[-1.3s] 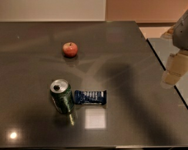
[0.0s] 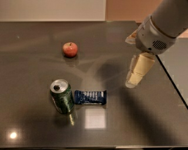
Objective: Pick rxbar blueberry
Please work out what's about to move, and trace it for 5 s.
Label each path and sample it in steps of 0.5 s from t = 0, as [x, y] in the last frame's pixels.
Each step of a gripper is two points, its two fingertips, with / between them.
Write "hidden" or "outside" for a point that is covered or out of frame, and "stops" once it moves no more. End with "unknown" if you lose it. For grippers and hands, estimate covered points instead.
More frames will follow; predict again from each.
blue snack bar: [90, 98] [90, 98] [90, 98] [90, 98] [90, 98] [90, 98] [90, 98] [90, 98] [90, 98] [91, 95] [92, 93]
robot gripper: [130, 86]/[127, 41] [116, 90]/[113, 46] [106, 94]/[103, 50] [100, 101]/[95, 56] [95, 107]/[89, 62] [96, 110]/[90, 66] [96, 112]/[91, 71] [95, 111]/[91, 75] [93, 104]/[91, 84] [93, 99]/[92, 87] [93, 94]/[92, 90]

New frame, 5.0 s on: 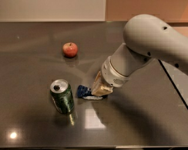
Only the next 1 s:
blue snack bar: [92, 93] [95, 86] [99, 76]
robot gripper: [93, 94]/[92, 90] [96, 86]/[95, 82] [100, 76]/[99, 72]

